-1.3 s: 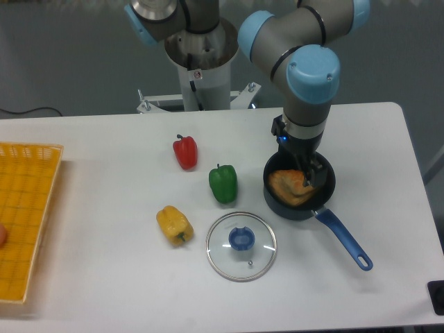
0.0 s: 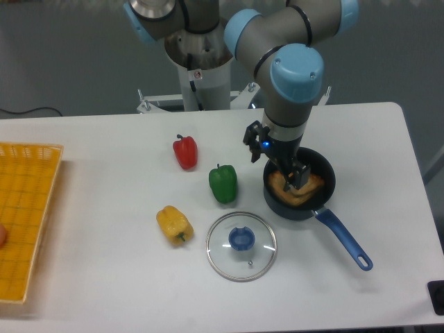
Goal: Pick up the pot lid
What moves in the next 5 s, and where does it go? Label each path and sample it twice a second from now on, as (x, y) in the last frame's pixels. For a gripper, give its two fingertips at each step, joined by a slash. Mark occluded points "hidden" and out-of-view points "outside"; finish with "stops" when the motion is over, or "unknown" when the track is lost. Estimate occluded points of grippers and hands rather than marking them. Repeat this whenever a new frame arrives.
gripper: (286, 187)/(257, 161) (273, 202)/(237, 183) (271, 212)/(232, 205) (275, 231)/(236, 232) (268, 233)/(229, 235) (266, 236)/(229, 237) (266, 241)/(229, 241) (262, 242)/(225, 242) (260, 243)/(226, 243) (259, 242)/(226, 241) (256, 243)/(230, 242)

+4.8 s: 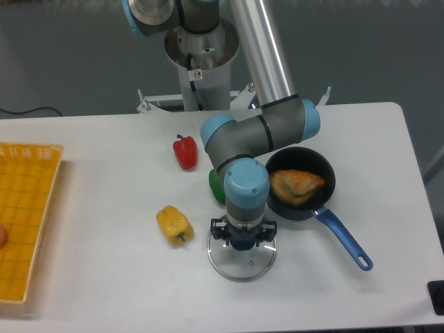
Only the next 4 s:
glass pot lid with blue knob: (242, 246) (242, 247) (243, 248) (241, 239) (239, 228) (241, 215) (247, 202) (256, 195) (261, 193)
gripper: (257, 242)/(228, 241) (255, 243)/(230, 242) (254, 243)/(233, 242) (253, 240)/(231, 239) (250, 229)/(227, 225) (252, 212)/(230, 205) (256, 204)/(235, 193) (266, 197)/(247, 183) (271, 196)/(254, 180)

